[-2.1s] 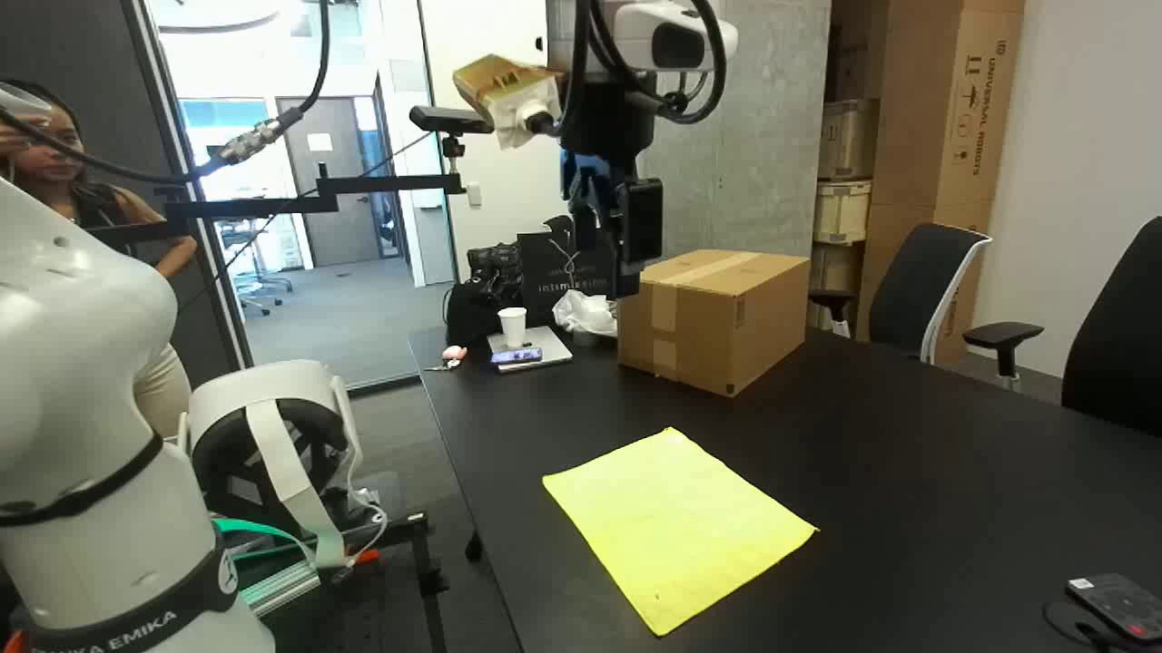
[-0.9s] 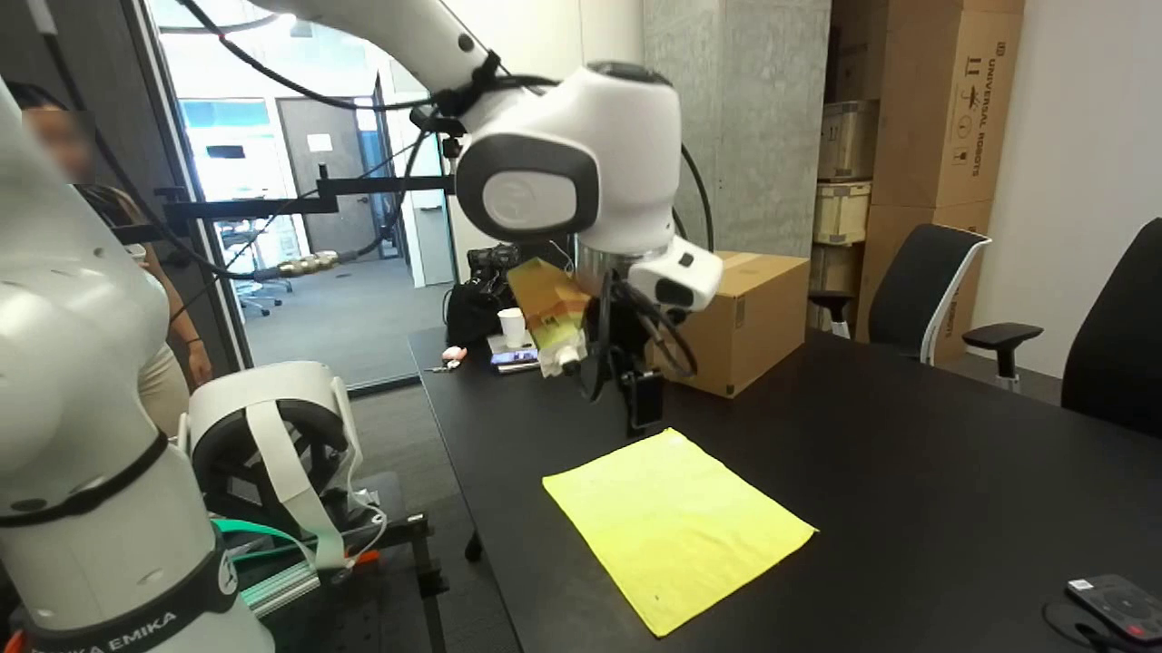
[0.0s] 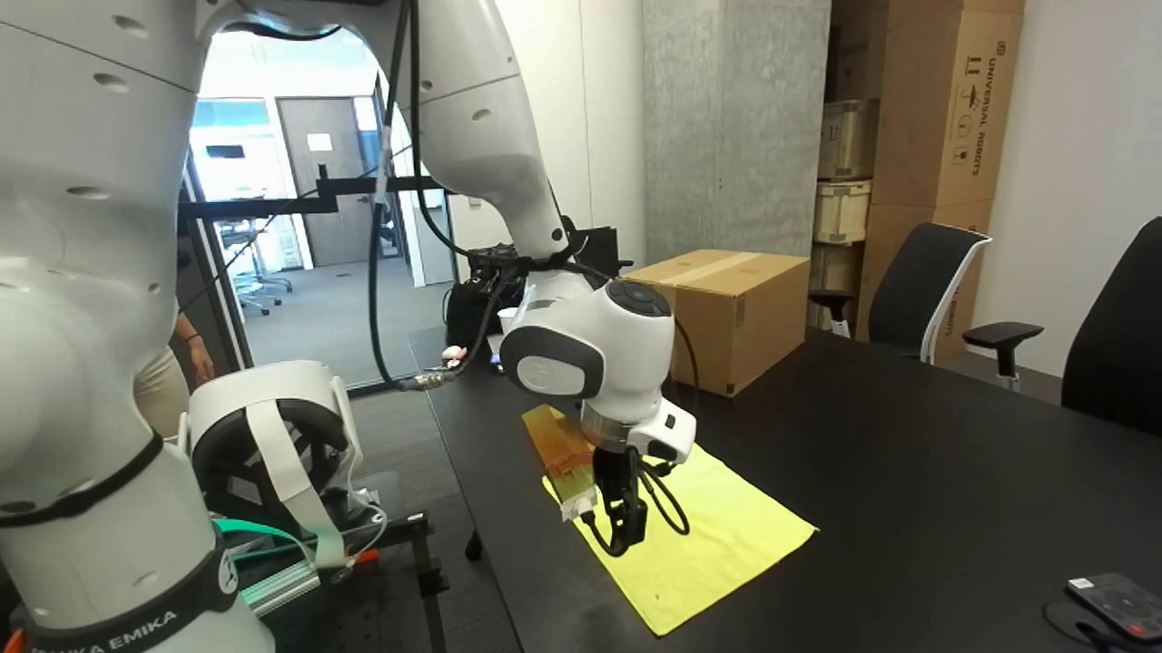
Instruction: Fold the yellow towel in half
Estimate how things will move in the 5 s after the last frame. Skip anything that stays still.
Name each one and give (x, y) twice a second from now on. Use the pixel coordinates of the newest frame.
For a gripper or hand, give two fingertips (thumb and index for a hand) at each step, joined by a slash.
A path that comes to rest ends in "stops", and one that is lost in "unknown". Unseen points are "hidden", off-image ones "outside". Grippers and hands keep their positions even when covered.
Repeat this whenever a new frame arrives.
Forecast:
yellow towel: (675, 522) (675, 522) (675, 522) (675, 522) (676, 522) (677, 520) (679, 519) (682, 514) (684, 510) (687, 506) (696, 498)
gripper: (617, 547)/(588, 496) (626, 582)/(593, 533) (643, 589)/(607, 542) (650, 605)/(616, 557) (660, 616)/(625, 567) (670, 620)/(638, 575) (665, 605)/(649, 584) (655, 578)/(648, 569) (652, 562)/(647, 553) (690, 524)/(687, 517) (725, 493)/(722, 487)

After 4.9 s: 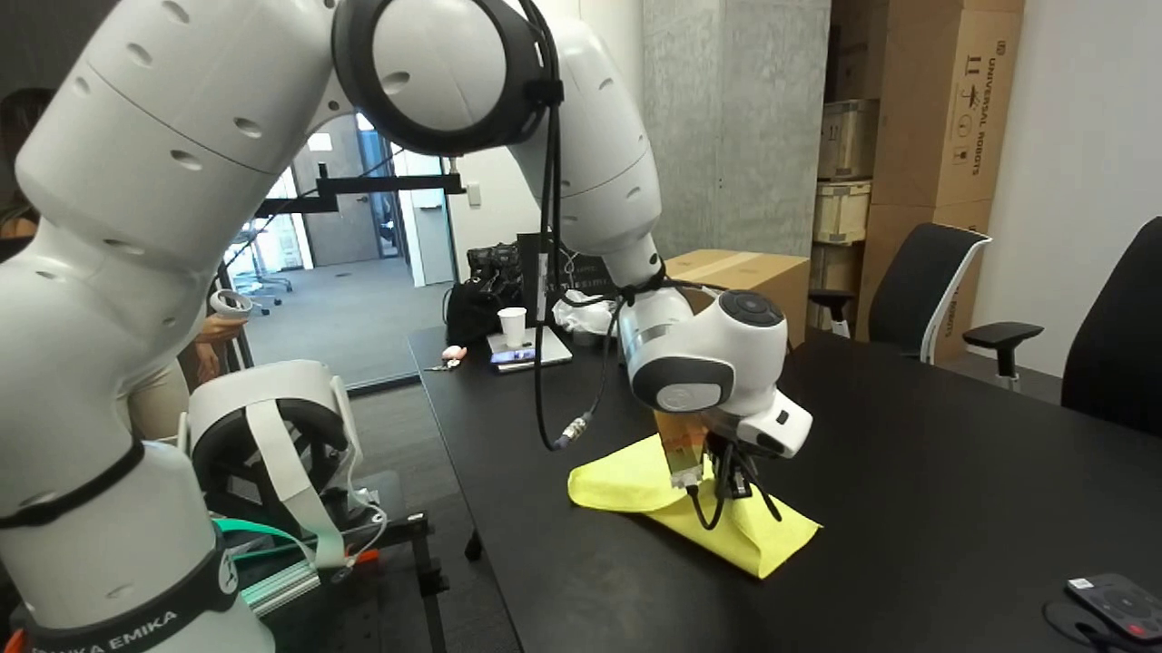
human hand on the left: (229, 316)/(245, 325) (245, 323)/(261, 330) outside outside (231, 265)/(241, 270) (230, 273)/(241, 279) (230, 282)/(241, 289) (234, 278)/(246, 284) stops
human hand on the right: (205, 370)/(214, 379) (205, 370)/(214, 379) (205, 370)/(214, 379) (228, 362)/(235, 372) (251, 355)/(257, 366) (255, 354)/(261, 364) (248, 356)/(255, 365) stops
gripper: (723, 496)/(720, 490) (737, 488)/(734, 482) (771, 495)/(761, 475) (732, 473)/(710, 435) (645, 480)/(630, 444) (605, 462)/(590, 430) (607, 480)/(585, 448) (620, 491)/(591, 462) (637, 484)/(604, 458) stops

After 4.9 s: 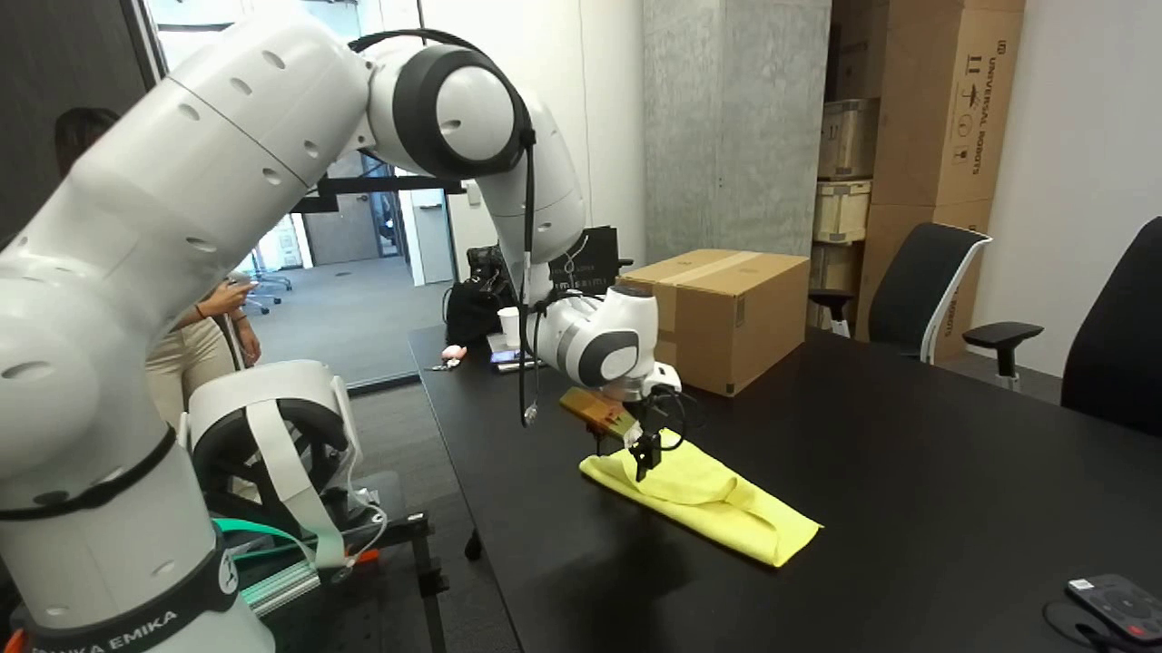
human hand on the left: (241, 279)/(254, 287) (240, 279)/(252, 285) (240, 275)/(253, 281) (243, 272)/(256, 278) (264, 274)/(277, 279) (285, 276)/(299, 281) (303, 279)/(318, 287) (309, 276)/(323, 281) outside outside outside
gripper: (640, 478)/(603, 456) (631, 477)/(593, 455) (621, 477)/(594, 462) (614, 468)/(610, 465) (618, 460)/(617, 459) (637, 433)/(636, 432) (641, 412)/(640, 412) (643, 429)/(642, 428) (665, 407)/(658, 405) (712, 397)/(685, 387) (715, 385)/(682, 368)

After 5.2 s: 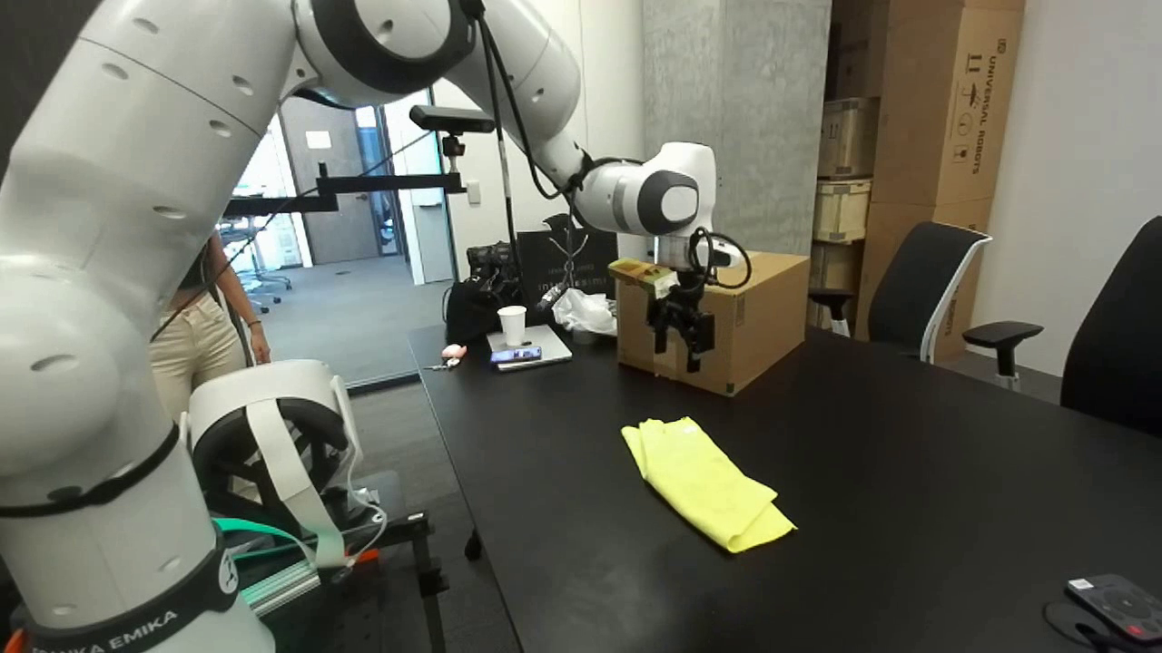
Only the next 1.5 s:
human hand on the right: (254, 355)/(263, 365) (246, 359)/(253, 368) (220, 367)/(229, 376) (194, 375)/(205, 385)
gripper: (694, 371)/(662, 354) (644, 326)/(616, 308) (617, 295)/(584, 274) (601, 285)/(563, 262)

